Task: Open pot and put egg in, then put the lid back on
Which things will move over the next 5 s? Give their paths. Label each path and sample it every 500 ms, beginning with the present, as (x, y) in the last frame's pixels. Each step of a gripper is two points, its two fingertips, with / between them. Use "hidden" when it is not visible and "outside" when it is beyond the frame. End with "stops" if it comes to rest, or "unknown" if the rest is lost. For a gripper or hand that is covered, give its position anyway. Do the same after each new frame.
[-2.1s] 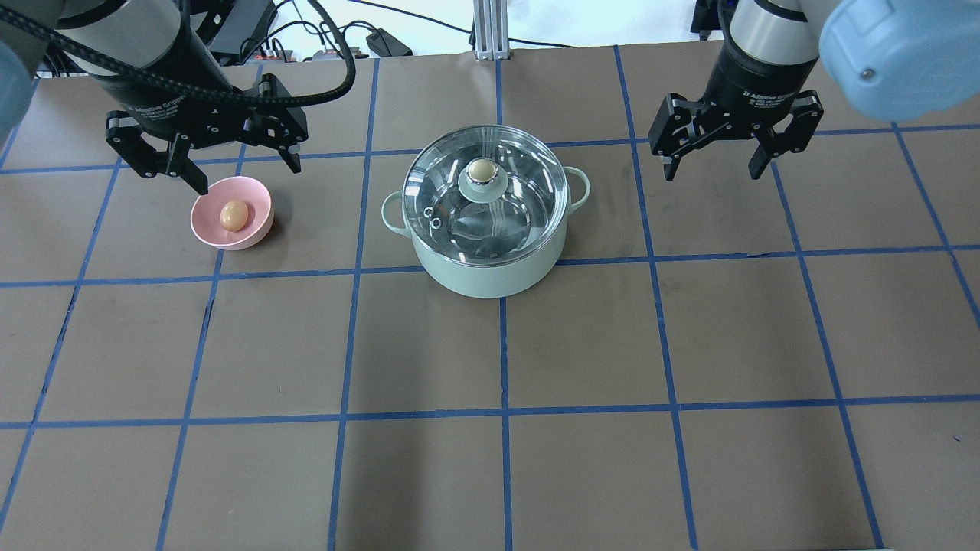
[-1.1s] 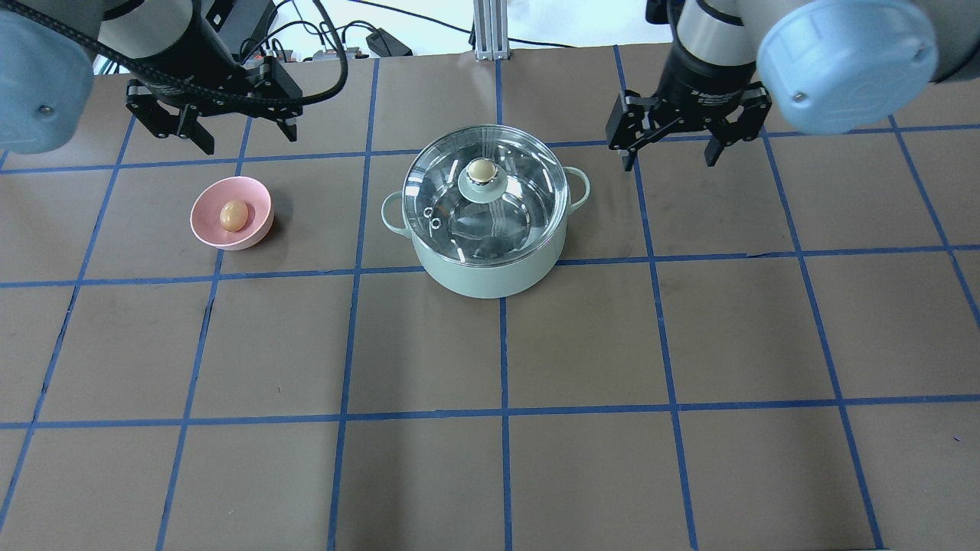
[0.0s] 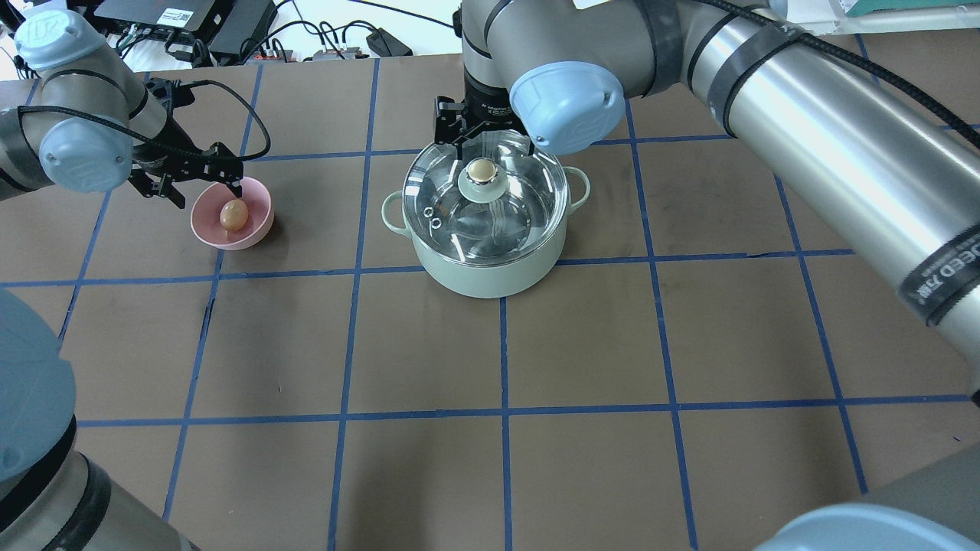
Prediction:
glass pot lid: (485, 194) (485, 194) (485, 194) (485, 194) (485, 194) (534, 172) (641, 144) (718, 134) (741, 137) (749, 142) (749, 142)
robot's left gripper: (185, 204)/(238, 193) (200, 211)/(249, 204) (201, 210)/(250, 203) (203, 209)/(252, 203) (212, 208)/(260, 200) (216, 207)/(263, 199) (204, 206)/(253, 200) (210, 218)/(258, 212) (212, 222)/(260, 216) (215, 224)/(263, 219) (221, 225)/(261, 220)
robot's right gripper: (462, 155)/(526, 152) (449, 165)/(511, 164) (446, 174)/(507, 172) (457, 182)/(501, 181) (467, 189)/(499, 185) (502, 165)/(537, 161) (629, 129)/(666, 121) (708, 120)/(746, 111) (729, 128)/(768, 120) stops

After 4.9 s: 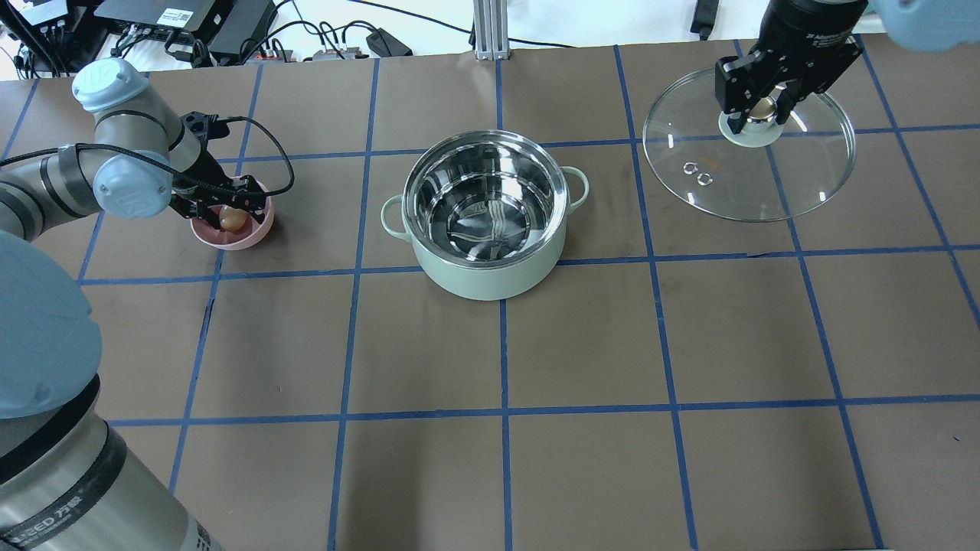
glass pot lid: (749, 142) (749, 142) (748, 144) (748, 145) (747, 147) (747, 147) (746, 149) (745, 151) (741, 152) (735, 152) (675, 150)
brown egg: (234, 216) (237, 219) (241, 203) (245, 186) (284, 165) (368, 168) (419, 188) (470, 208) (486, 218) stops
robot's left gripper: (221, 225)/(261, 220) (231, 226)/(255, 223) (229, 224)/(253, 220) (225, 206)/(250, 201) (277, 175)/(304, 169) (358, 178)/(386, 169) (434, 198)/(462, 191) (475, 216)/(502, 210) (468, 220)/(499, 214) (453, 195)/(512, 181) (368, 195)/(438, 180)
robot's right gripper: (733, 130)/(771, 123) (732, 131)/(771, 123) (732, 131)/(770, 123) (731, 132)/(770, 125) (731, 134)/(770, 126) (731, 135)/(770, 127) (732, 135)/(771, 127) (730, 139)/(769, 132) (727, 139)/(765, 132) (720, 138)/(759, 132) (657, 137)/(696, 131)

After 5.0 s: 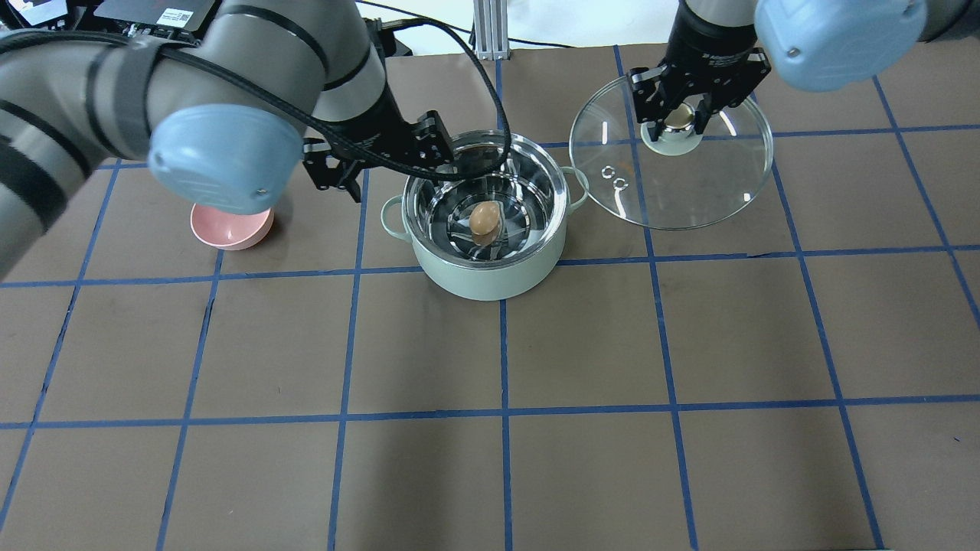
glass pot lid: (671, 150) (587, 159) (521, 169) (499, 177) (493, 185) (487, 193) stops
robot's left gripper: (361, 196)/(431, 181) (260, 203)/(337, 192) (255, 206)/(332, 197) stops
robot's right gripper: (651, 137)/(690, 131) (560, 146)/(597, 144) (495, 152)/(530, 153) (474, 159)/(507, 163) (469, 178)/(503, 183) (468, 181)/(501, 186) (465, 183)/(498, 188) (465, 182)/(498, 187) (469, 182)/(501, 187) (457, 174)/(506, 181) (492, 150)/(560, 154)

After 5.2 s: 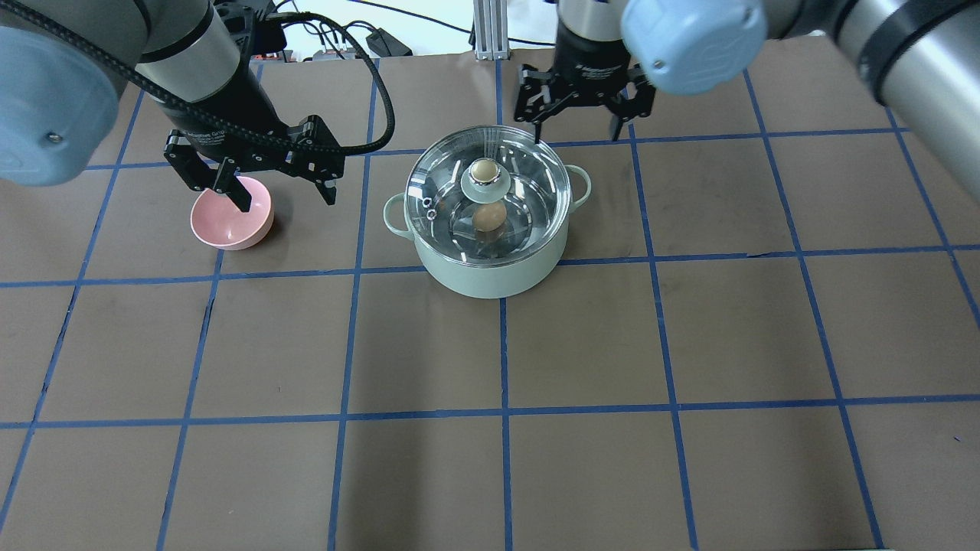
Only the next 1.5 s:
robot's right gripper: (532, 141)/(602, 140) (692, 116)/(770, 104) (724, 149)/(806, 144) (698, 143)/(779, 143)

